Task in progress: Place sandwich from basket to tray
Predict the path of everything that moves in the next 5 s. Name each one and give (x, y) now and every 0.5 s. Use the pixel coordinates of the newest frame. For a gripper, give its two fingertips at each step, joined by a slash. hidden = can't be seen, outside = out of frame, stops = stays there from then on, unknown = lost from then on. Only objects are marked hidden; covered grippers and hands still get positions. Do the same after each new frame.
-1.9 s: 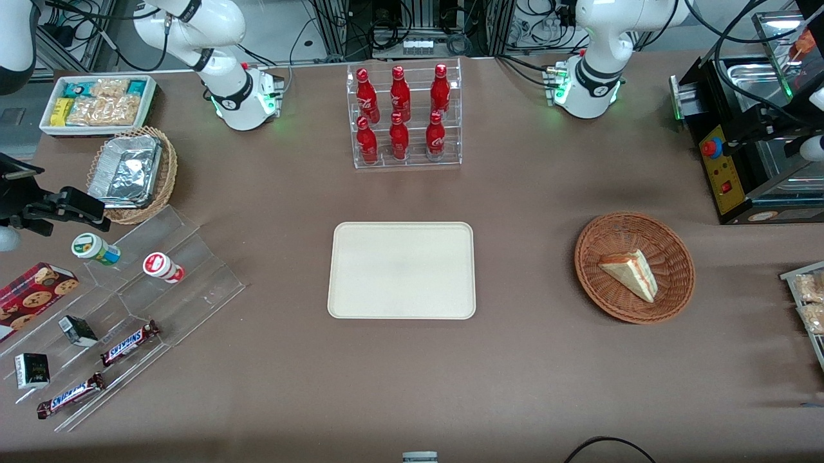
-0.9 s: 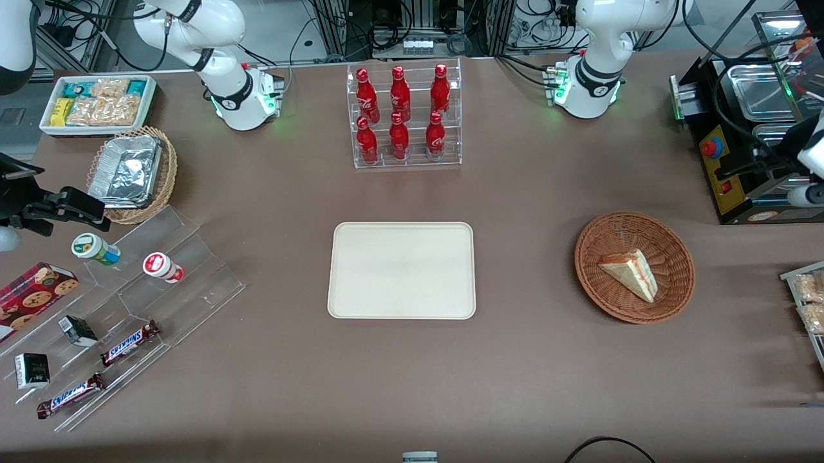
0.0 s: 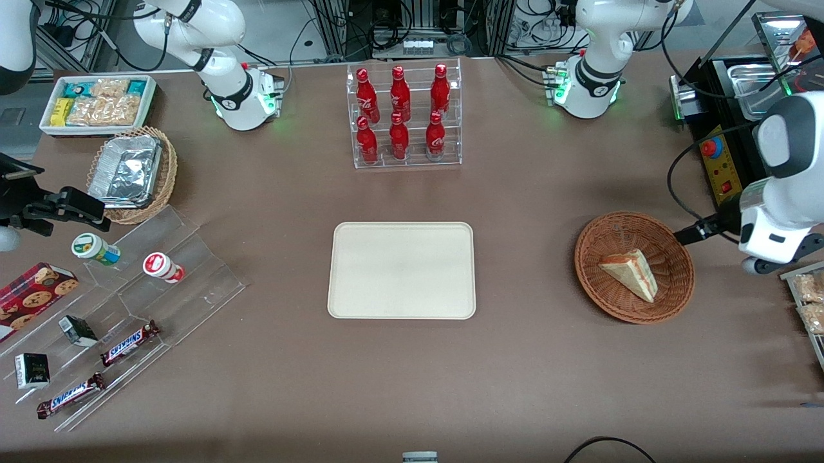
triangular sandwich: (631, 274) (631, 274) (631, 274) (631, 274) (631, 274) (631, 276) (629, 271) (626, 262) (612, 257) (573, 259) (518, 264)
gripper: (679, 237)/(715, 218) (655, 256)/(682, 233) (645, 267)/(669, 243) (637, 274)/(660, 250) (626, 277)/(648, 253) (625, 272)/(636, 261) (630, 266)/(636, 261) (634, 250)/(641, 245) (614, 247)/(623, 242) (565, 242)/(578, 237) (506, 246)/(516, 244)

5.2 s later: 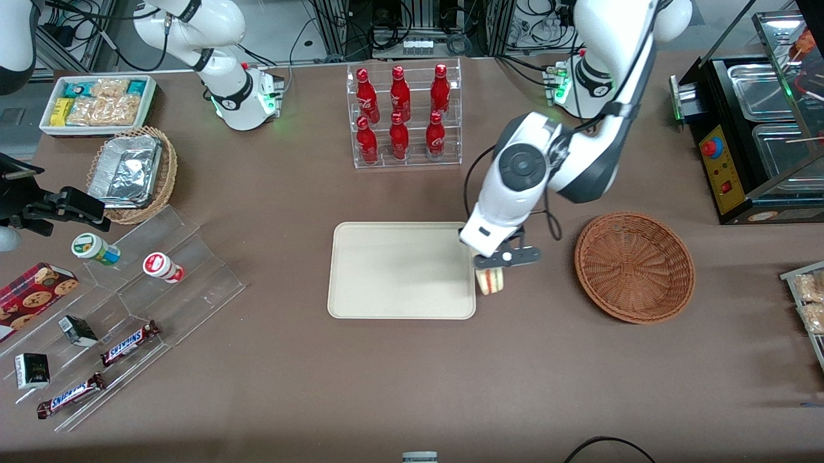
triangular sandwich: (489, 269) (470, 269) (451, 269) (444, 266) stops
gripper: (482, 247)/(492, 245) (463, 251)/(473, 250) (444, 254)/(453, 254) (439, 253)/(448, 253) (437, 249)/(445, 249) (436, 250)/(450, 250) (428, 249)/(462, 249) (427, 246)/(464, 245) (458, 221)/(501, 213) (549, 191)/(595, 174) (620, 171)/(669, 154)

